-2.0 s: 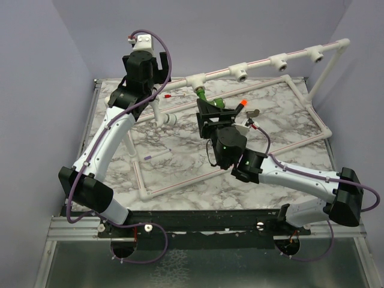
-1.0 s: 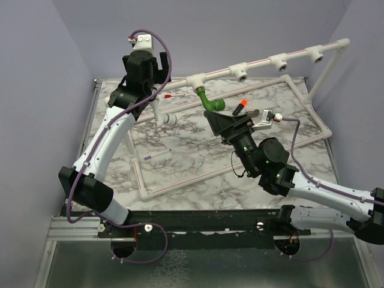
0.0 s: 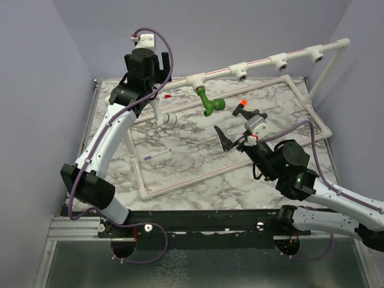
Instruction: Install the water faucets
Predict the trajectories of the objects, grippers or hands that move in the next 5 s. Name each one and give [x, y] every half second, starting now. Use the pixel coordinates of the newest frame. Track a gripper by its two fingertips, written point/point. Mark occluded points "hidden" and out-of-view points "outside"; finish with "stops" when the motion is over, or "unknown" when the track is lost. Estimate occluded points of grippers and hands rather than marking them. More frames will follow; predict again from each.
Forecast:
robot's right gripper: [215, 125]/[237, 108] [206, 125]/[218, 106] [202, 116]/[211, 101] [204, 108]/[209, 99] [206, 103]/[209, 100] [205, 104]/[210, 100] [204, 104]/[211, 100] [202, 104]/[211, 100] [193, 109]/[213, 96] [203, 112]/[223, 94] [196, 112]/[208, 101]

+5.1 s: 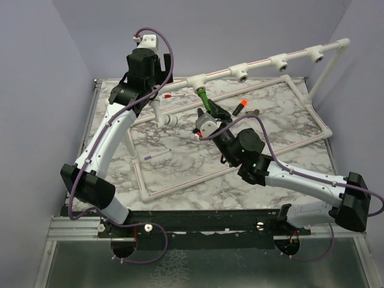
green faucet: [210, 105] [208, 104] [205, 105] [203, 105] [204, 106] [204, 107] [201, 108] [197, 109] [196, 110] [193, 110] [182, 114]
white pipe frame: [228, 118] [227, 118] [225, 118] [224, 119] [223, 119] [223, 119] [221, 120] [218, 122] [217, 122] [215, 123] [207, 125]
white faucet: [164, 117] [163, 117] [160, 117] [158, 118] [158, 119] [158, 119] [155, 120] [150, 122] [149, 122] [146, 122] [134, 125]
robot's right gripper: [198, 108]/[207, 100] [200, 103]/[205, 100] [196, 102]/[203, 100] [196, 103]/[204, 101] [198, 100]/[215, 96] [239, 107]/[239, 107] [232, 122]/[232, 122] [203, 97]/[203, 97] [211, 111]/[211, 111] [224, 133]/[224, 133] [188, 106]/[188, 106]

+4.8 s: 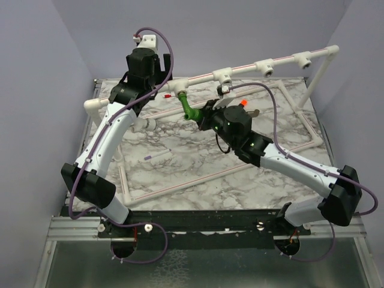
green faucet: [190, 109] [179, 116] [179, 116] [179, 116] [188, 111] [204, 106] [211, 105] stops
white pipe frame: [212, 123] [204, 127] [204, 127] [204, 127] [211, 123] [225, 119] [230, 118] stops
white faucet: [142, 122] [130, 127] [130, 127] [130, 127] [140, 123] [158, 117] [165, 116] stops
robot's left gripper: [146, 74]/[169, 73] [147, 75]/[170, 75] [148, 75]/[171, 75] [140, 60]/[165, 58] [128, 67]/[154, 66] [127, 68]/[153, 66] [132, 72]/[157, 70] stops
robot's right gripper: [191, 111]/[191, 111] [200, 124]/[200, 124] [226, 116]/[226, 116] [236, 88]/[236, 88] [246, 75]/[246, 75] [269, 69]/[269, 69] [255, 89]/[264, 89] [236, 116]/[248, 106] [214, 125]/[224, 105] [199, 115]/[211, 100] [203, 108]/[212, 99]

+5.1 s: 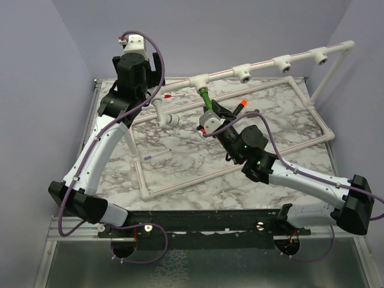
green faucet: [211, 105] [211, 105] [212, 104] [209, 105] [207, 109] [207, 112] stops
white faucet: [165, 116] [165, 116] [165, 116] [165, 116] [166, 118] [168, 122] stops
robot's left gripper: [134, 72]/[158, 69] [135, 72]/[159, 70] [135, 71]/[160, 70] [136, 71]/[161, 70] [138, 72]/[162, 70] [140, 74]/[164, 73] [140, 78]/[164, 77] stops
robot's right gripper: [206, 105]/[211, 100] [207, 105]/[211, 100] [207, 104]/[211, 99] [205, 103]/[211, 99] [203, 103]/[209, 103] [206, 106]/[208, 109] [210, 105]/[215, 116] [219, 110]/[234, 114] [232, 112]/[257, 94] [223, 126]/[232, 101] [214, 119]/[218, 98]

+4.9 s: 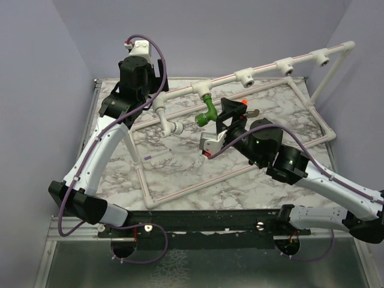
green faucet: [208, 114] [208, 114] [208, 113] [210, 111] [215, 110] [218, 112] stops
robot's right gripper: [217, 121]/[221, 99] [208, 119]/[208, 102] [208, 113]/[209, 109] [208, 113]/[212, 109] [212, 111]/[218, 110] [215, 111]/[216, 114] [217, 110]/[217, 115] [217, 114]/[223, 123] [227, 116]/[242, 114] [223, 133]/[239, 111] [218, 126]/[224, 107]

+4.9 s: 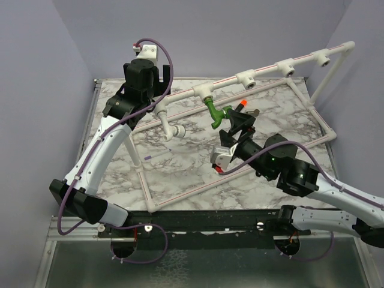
green faucet: [219, 113] [219, 113] [219, 113] [216, 115] [211, 117] stops
robot's right gripper: [220, 129]/[227, 109] [214, 115]/[217, 103] [216, 112]/[218, 108] [210, 114]/[216, 111] [206, 113]/[210, 114] [207, 111]/[207, 114] [204, 111]/[204, 119] [213, 111]/[215, 122] [234, 115]/[246, 118] [232, 118]/[255, 104] [216, 131]/[224, 108]

